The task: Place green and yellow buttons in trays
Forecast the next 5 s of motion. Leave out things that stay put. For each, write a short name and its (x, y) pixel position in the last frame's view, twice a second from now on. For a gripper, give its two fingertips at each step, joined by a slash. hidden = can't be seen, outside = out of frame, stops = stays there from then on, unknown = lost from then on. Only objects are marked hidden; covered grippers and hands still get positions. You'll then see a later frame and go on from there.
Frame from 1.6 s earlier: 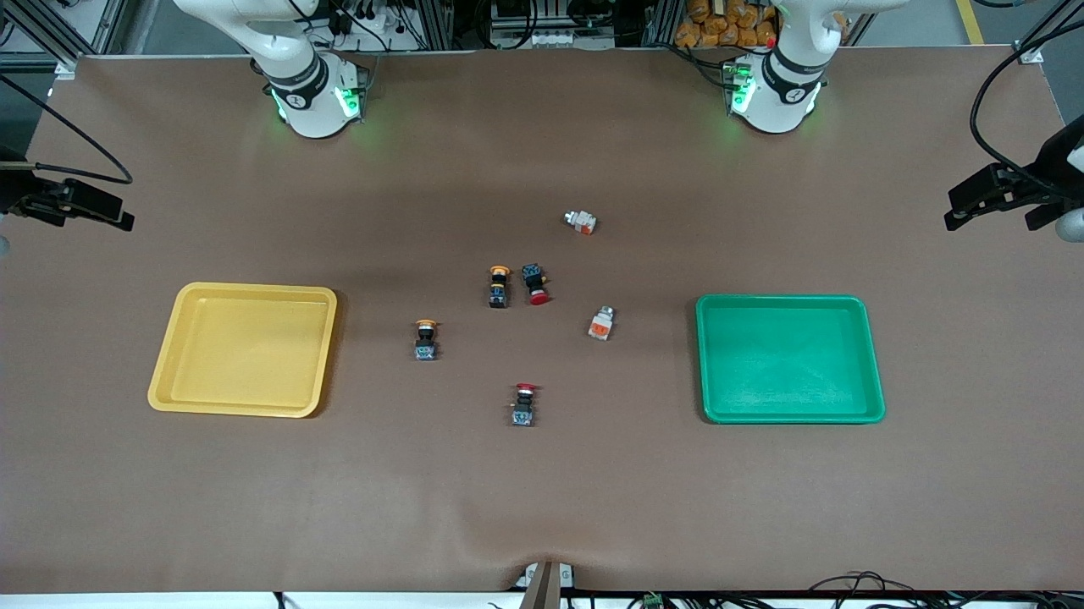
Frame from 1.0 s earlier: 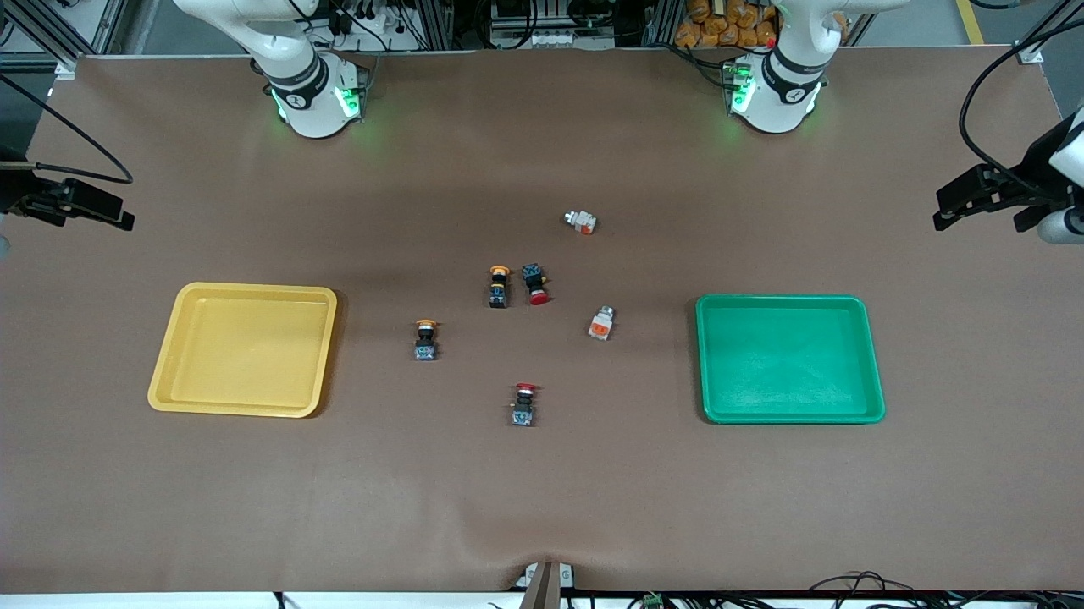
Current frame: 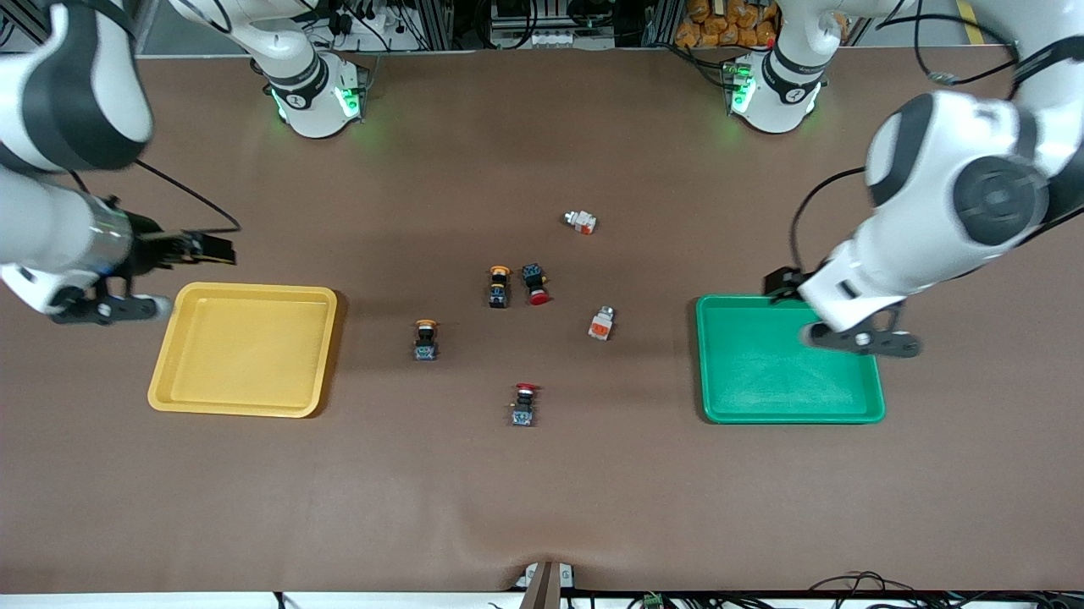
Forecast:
yellow-capped black button: (425, 340) (425, 340) (425, 340) (425, 340) (425, 340) (425, 340) (425, 340) (425, 340) (423, 340) (365, 345) (306, 350)
white and orange button: (601, 323) hidden hidden hidden hidden hidden hidden hidden (752, 357) stops
robot's left gripper: (775, 301)/(835, 309) (670, 316)/(723, 328) (593, 325)/(640, 336) (575, 323)/(618, 331) (580, 329)/(616, 336) (600, 340)/(620, 343) (685, 361)/(705, 360) (736, 371)/(756, 370) (737, 371)/(764, 370) (715, 371)/(760, 371) (646, 336)/(691, 337)
robot's right gripper: (172, 262)/(231, 258) (246, 269)/(294, 274) (328, 306)/(367, 328) (363, 340)/(405, 349) (381, 349)/(425, 347) (390, 347)/(433, 344) (397, 341)/(440, 337) (406, 336)/(440, 332) (417, 336)/(431, 334) (400, 347)/(416, 345) (306, 345)/(323, 342)

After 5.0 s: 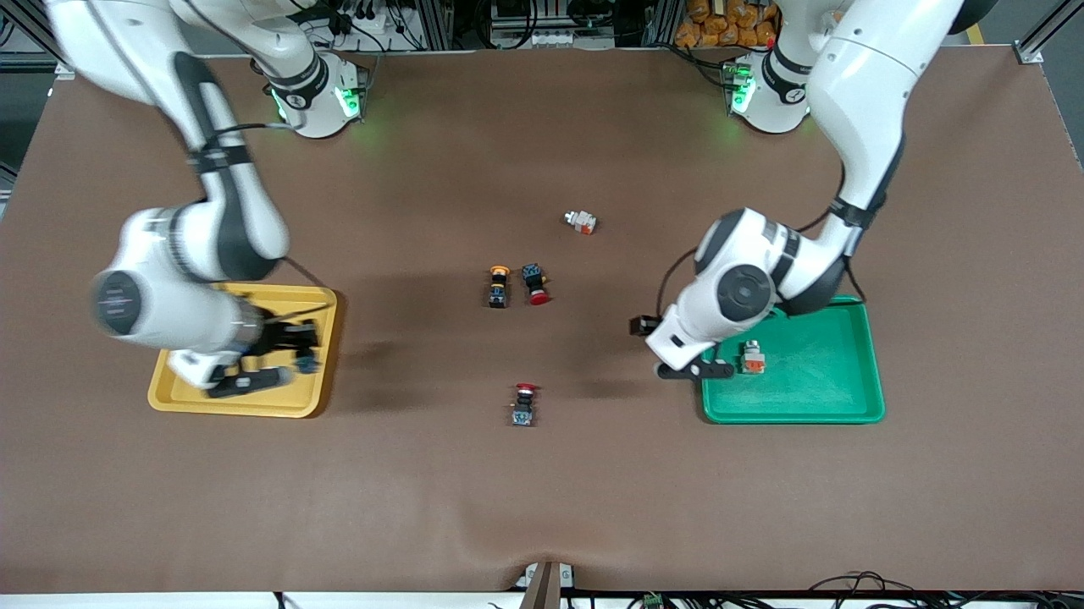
yellow-capped black button: (305, 350) (262, 356) (226, 358) (219, 350) hidden (219, 350) stops
yellow-capped black button: (498, 286) (498, 286) (498, 286) (498, 286) (498, 286) (498, 286) (498, 286) (498, 286) (498, 286) (462, 296) (382, 318)
white and orange button: (579, 222) hidden hidden hidden hidden hidden hidden hidden hidden hidden (810, 365)
robot's left gripper: (644, 335)/(689, 335) (577, 292)/(618, 276) (562, 261)/(595, 236) (568, 235)/(599, 209) (571, 231)/(595, 211) (578, 231)/(589, 222) (602, 274)/(616, 265) (670, 320)/(685, 314) (749, 343)/(766, 340) (807, 363)/(825, 363) (794, 370)/(824, 370)
robot's right gripper: (302, 345)/(318, 342) (178, 333)/(195, 329) (162, 335)/(199, 325) (249, 334)/(297, 327) (364, 317)/(406, 317) (421, 310)/(463, 315) (451, 293)/(492, 299) (471, 278)/(512, 283) (477, 280)/(505, 283) (484, 282)/(498, 283) (389, 314)/(404, 316)

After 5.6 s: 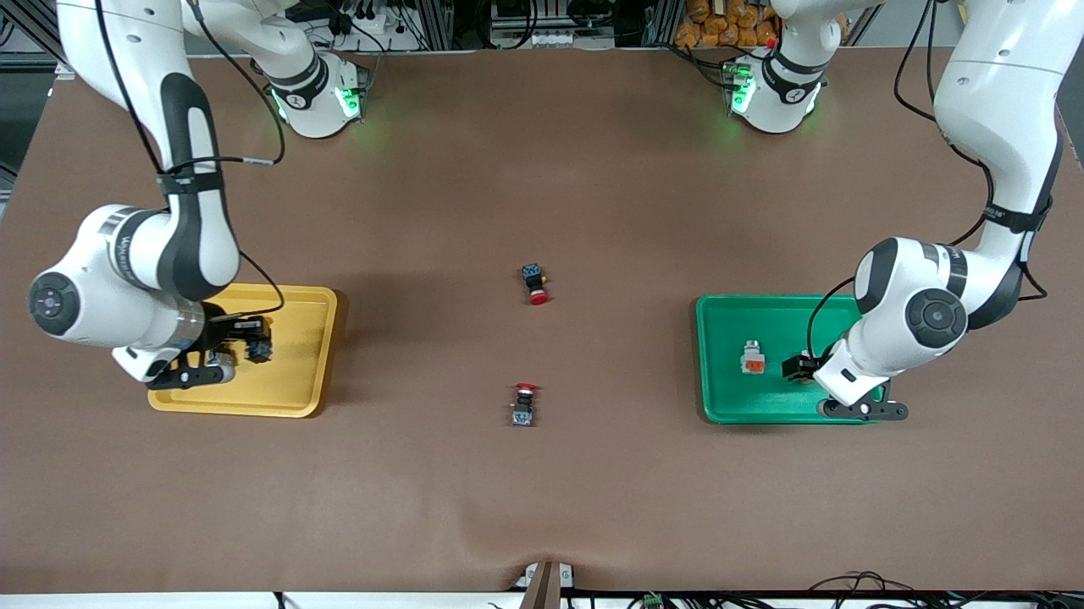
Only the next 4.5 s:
robot's left gripper: (793, 379)/(842, 381) (804, 390)/(856, 393) (831, 375)/(891, 380) (857, 323)/(924, 327) (901, 271)/(972, 274) (923, 219)/(997, 220) (947, 219)/(1021, 217) (959, 218)/(1033, 212) (953, 217)/(1024, 213) (952, 217)/(1024, 213)
robot's right gripper: (251, 336)/(267, 334) (199, 340)/(246, 333) (131, 309)/(187, 298) (116, 266)/(177, 255) (98, 213)/(163, 207) (89, 193)/(154, 189) (70, 190)/(137, 188) (60, 189)/(127, 187) stops

